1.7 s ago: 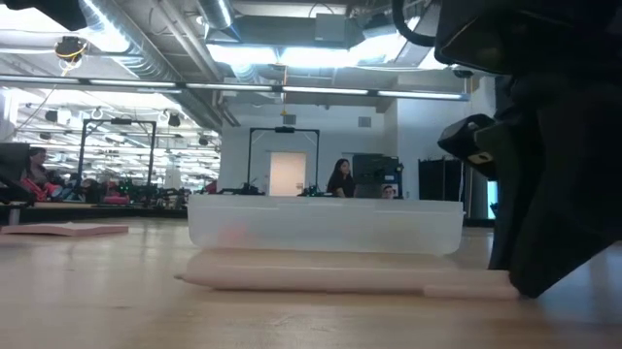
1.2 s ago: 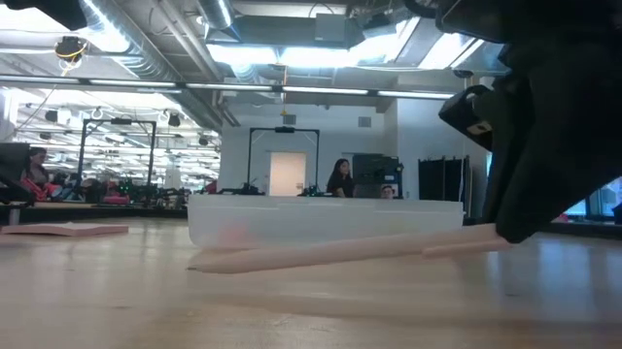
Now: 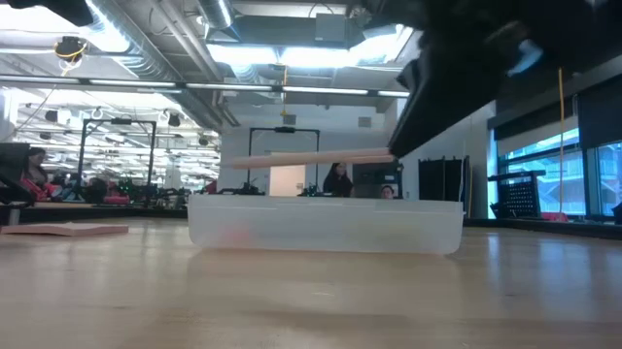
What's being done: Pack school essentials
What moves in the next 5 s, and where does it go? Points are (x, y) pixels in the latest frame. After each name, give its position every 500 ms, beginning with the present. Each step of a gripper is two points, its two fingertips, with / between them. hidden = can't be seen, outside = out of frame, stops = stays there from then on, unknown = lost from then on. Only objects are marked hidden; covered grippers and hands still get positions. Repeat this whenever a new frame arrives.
pale pink pen: (314, 159) (319, 190) (324, 222) (324, 232) (322, 237) stops
robot's left gripper: (85, 21)/(78, 4) (86, 21)/(79, 3) (86, 21)/(79, 3) (85, 20)/(79, 2) (69, 29)/(68, 11) outside outside outside outside outside outside
robot's right gripper: (395, 154)/(394, 154) (392, 188)/(391, 187) (398, 207)/(397, 206) (403, 210)/(399, 208) (409, 182)/(403, 184) (397, 106)/(390, 115) (394, 39)/(383, 56) (397, 2)/(382, 27) stops

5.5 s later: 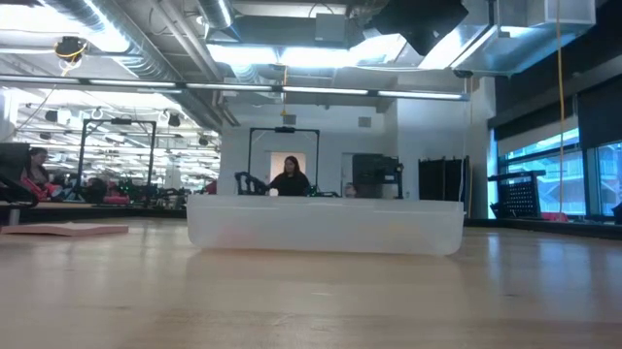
pale pink pen: (321, 241) (321, 241) (321, 241) (328, 242) (346, 242) (363, 242) (363, 242) (363, 242) (356, 242) (349, 242) (345, 242)
translucent plastic pencil box: (325, 224) (325, 224) (325, 224) (332, 224) (350, 225) (367, 225) (367, 225) (367, 225) (360, 225) (353, 225) (349, 225)
dark pencil with pink eraser: hidden hidden (38, 219) (119, 201) (218, 167) (317, 134) (363, 130) (351, 165) (344, 181) (337, 198) (334, 219)
robot's left gripper: outside outside outside outside (9, 115)/(4, 114) (231, 147)/(230, 147) (288, 155)/(288, 154) (277, 191)/(277, 190) (239, 206)/(238, 205) stops
robot's right gripper: (394, 0)/(380, 25) outside outside outside outside outside outside stops

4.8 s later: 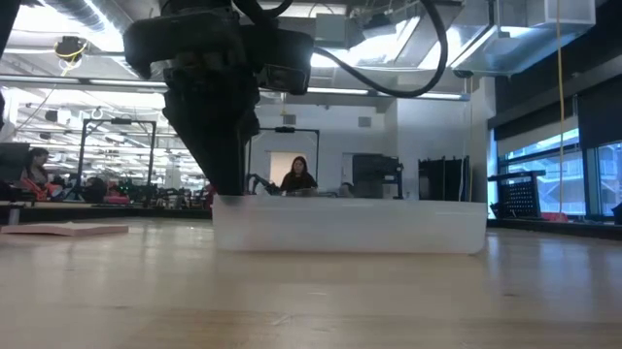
dark pencil with pink eraser: (332, 207) (336, 235) (337, 246) stops
robot's left gripper: (237, 206)/(234, 206) (242, 200)/(241, 198) (212, 112)/(210, 105) (180, 18)/(176, 6) outside outside outside outside stops

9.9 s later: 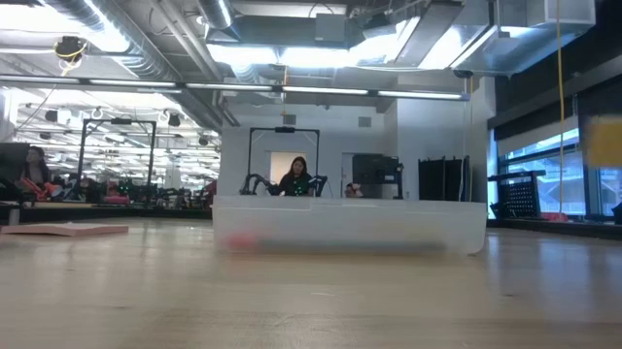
yellow and green crayon box: (616, 143) (467, 83) (399, 121) (390, 159) (385, 184) (386, 185) (386, 185) (387, 187) (385, 198) (382, 209) (382, 209)
robot's right gripper: outside (475, 87)/(458, 93) (405, 129)/(386, 122) (395, 181)/(376, 168) (394, 189)/(373, 180) (394, 189)/(370, 179) (395, 189)/(371, 179) (396, 189)/(371, 179) (395, 190)/(369, 177) (373, 131)/(358, 134) (403, 100)/(378, 105)

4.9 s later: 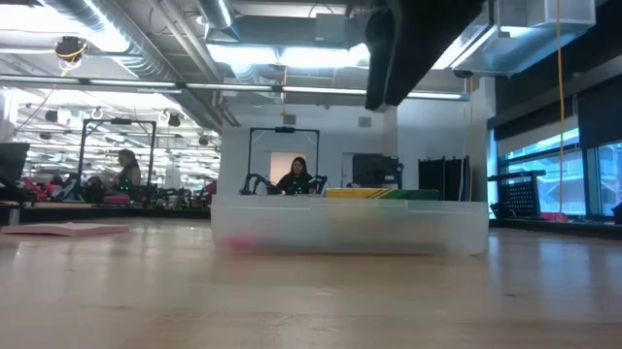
robot's left gripper: outside outside (132, 22)/(132, 22) (72, 24)/(73, 23) (35, 48)/(36, 48) (53, 79)/(53, 79) (68, 75)/(69, 74) (73, 78)/(74, 76) (77, 102)/(94, 91) (63, 146)/(115, 131) (45, 192)/(108, 186)
robot's right gripper: (395, 102)/(374, 110) (421, 84)/(387, 94) (422, 47)/(393, 69) (419, 45)/(394, 68) outside/(374, 12) outside outside stops

